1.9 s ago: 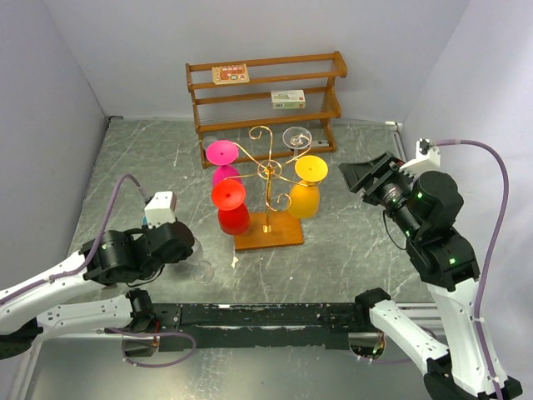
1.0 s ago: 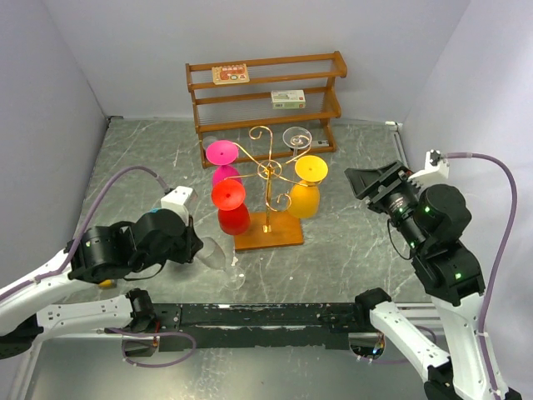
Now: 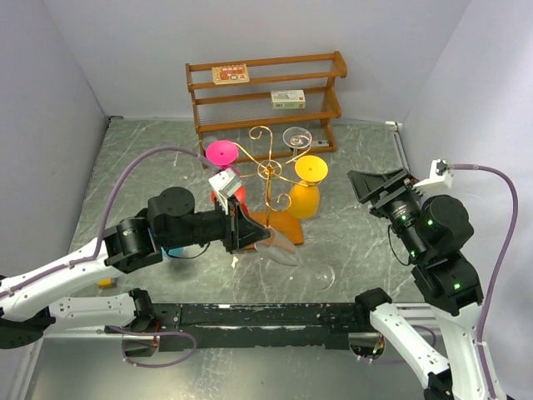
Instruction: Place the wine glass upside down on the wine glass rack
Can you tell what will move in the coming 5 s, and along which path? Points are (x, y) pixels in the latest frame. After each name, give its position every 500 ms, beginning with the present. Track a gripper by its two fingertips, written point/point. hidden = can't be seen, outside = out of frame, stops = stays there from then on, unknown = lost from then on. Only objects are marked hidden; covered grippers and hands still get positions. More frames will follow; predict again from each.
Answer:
clear wine glass: (287, 254) (316, 219) (331, 178) (335, 153) (337, 153) (339, 162) (344, 166) (353, 179) (359, 205) (350, 224) (334, 236)
robot's left gripper: (269, 233)/(269, 233) (292, 200)/(292, 200) (306, 163)/(306, 163) (303, 144)/(303, 144) (304, 146)/(304, 146) (308, 155)/(308, 155) (308, 160)/(308, 160) (282, 165)/(293, 194) (267, 183)/(275, 208) (301, 194)/(304, 211) (322, 203)/(322, 207)
robot's right gripper: (351, 171)/(362, 179) (359, 171)/(367, 180) (379, 159)/(381, 166) (371, 152)/(370, 164) (378, 146)/(373, 157) (366, 143)/(362, 151) (364, 142)/(363, 144) (378, 147)/(378, 149) (369, 172)/(371, 172) (341, 201)/(343, 198) (320, 218)/(321, 215)

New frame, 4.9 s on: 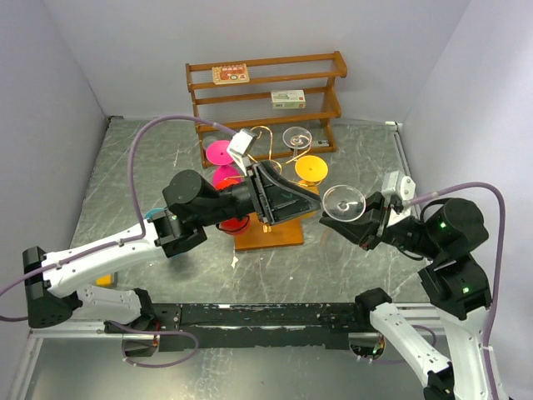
clear wine glass: (335, 235) (331, 242) (331, 243) (331, 244) (327, 242) (323, 241) (321, 238) (314, 233) (298, 217) (291, 204) (278, 201)
robot's left gripper: (319, 200)/(319, 206) (331, 207)/(331, 207) (331, 209)/(331, 209) (328, 208)/(328, 208) (323, 205)/(323, 205) (312, 204)/(314, 201) (315, 208)/(315, 207) (313, 203)/(313, 203) (290, 187)/(290, 187) (287, 176)/(287, 176) (272, 171)/(272, 171)
robot's right gripper: (321, 216)/(322, 213) (316, 227)/(317, 224) (316, 228)/(317, 225) (315, 232)/(318, 220) (315, 226)/(318, 218) (314, 220)/(314, 218) (311, 220)/(311, 218) (311, 226)/(318, 209) (330, 223)/(346, 201) (338, 220)/(356, 197) (336, 217)/(354, 196)

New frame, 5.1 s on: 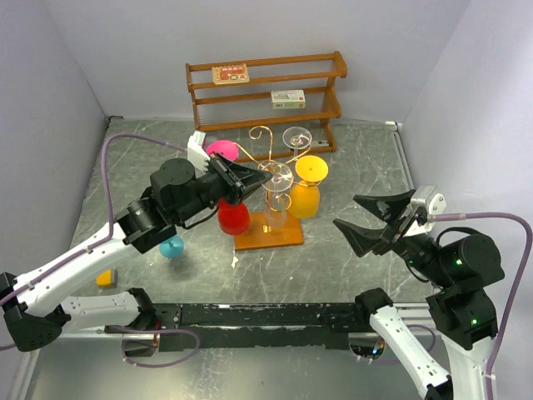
clear wine glass: (276, 201) (269, 211) (273, 208) (277, 206) (272, 211) (286, 220) (281, 218) stops
robot's left gripper: (269, 174)/(269, 174) (265, 184)/(265, 184) (277, 194)/(277, 194) (282, 184)/(282, 184) (276, 186)/(278, 186) (268, 182)/(278, 180) (220, 152)/(249, 156) (166, 195)/(192, 192) (161, 223)/(184, 219) (174, 224)/(176, 224) (173, 215)/(173, 215)
robot's right gripper: (335, 217)/(354, 195) (335, 215)/(353, 194) (335, 213)/(354, 193) (336, 213)/(355, 193) (335, 212)/(354, 192) (334, 211)/(354, 192) (337, 199)/(356, 185) (345, 178)/(363, 176) (347, 177)/(364, 176) (344, 178)/(361, 179) (345, 178)/(358, 179)

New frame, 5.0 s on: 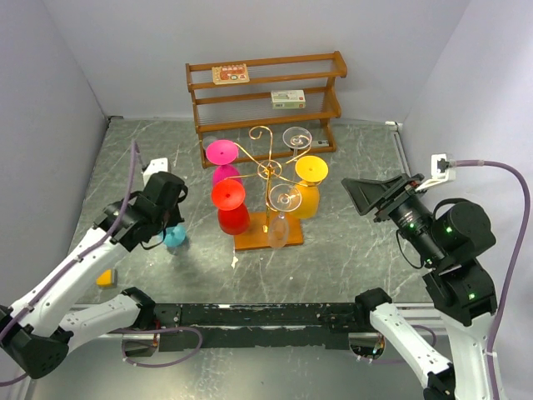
blue wine glass: (168, 227) (143, 159) (137, 139) (208, 118) (228, 119) (232, 126) (233, 135) (230, 141) (228, 141) (204, 151) (164, 178)
robot's left gripper: (173, 213)/(173, 213) (138, 152)/(138, 152) (122, 140)/(122, 140) (190, 120)/(190, 120) (204, 121)/(204, 121) (208, 127)/(208, 127) (205, 137)/(205, 137) (204, 147)/(204, 147) (193, 158)/(195, 157) (150, 162)/(148, 166) (149, 158)/(147, 160)
robot's right gripper: (345, 178)/(358, 178) (332, 160)/(341, 162) (317, 138)/(321, 142) (280, 131)/(285, 137) (246, 138)/(249, 147) (253, 127)/(253, 139) (258, 125)/(257, 134) (256, 130)/(256, 131) (260, 124)/(260, 124) (220, 126)/(222, 125) (159, 176)/(161, 174)

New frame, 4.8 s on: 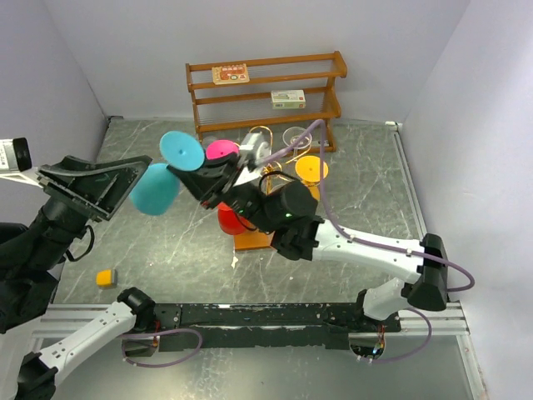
blue wine glass: (165, 175) (161, 184) (161, 179) (162, 181) (158, 175) (175, 148) (208, 118) (222, 110) (229, 125) (236, 136) (243, 146)
robot's left gripper: (149, 155)/(146, 160) (142, 164)/(142, 162) (139, 169)/(141, 164) (151, 164)/(151, 163) (147, 161)/(147, 161) (158, 139)/(158, 139) (204, 106)/(204, 106) (227, 95)/(227, 95) (232, 111)/(232, 111) (236, 119)/(236, 119) (244, 127)/(244, 127)
robot's right gripper: (171, 162)/(173, 160) (159, 178)/(161, 176) (162, 171)/(164, 168) (158, 180)/(160, 177) (156, 187)/(167, 171) (212, 191)/(226, 168) (244, 207)/(254, 188) (251, 208)/(261, 192) (251, 210)/(261, 194) (247, 212)/(257, 196) (250, 209)/(260, 193)

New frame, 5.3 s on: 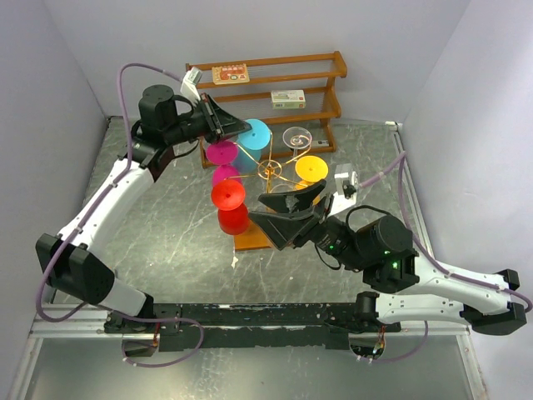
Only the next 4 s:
blue wine glass: (249, 148) (258, 145) (261, 140) (262, 136) (253, 137) (250, 144) (252, 148) stops
robot's left gripper: (250, 128)/(250, 128) (260, 126)/(260, 126) (263, 119)/(263, 119) (264, 115)/(264, 115) (256, 115)/(256, 115) (249, 122)/(249, 121) (235, 122)/(242, 118) (197, 108)/(216, 105) (156, 179)/(179, 180)
robot's right gripper: (251, 211)/(261, 195) (257, 210)/(266, 194) (259, 210)/(268, 194) (260, 210)/(269, 194) (264, 210)/(272, 193) (265, 211)/(272, 195) (263, 211)/(271, 195) (271, 204)/(288, 190) (328, 196)/(358, 198)

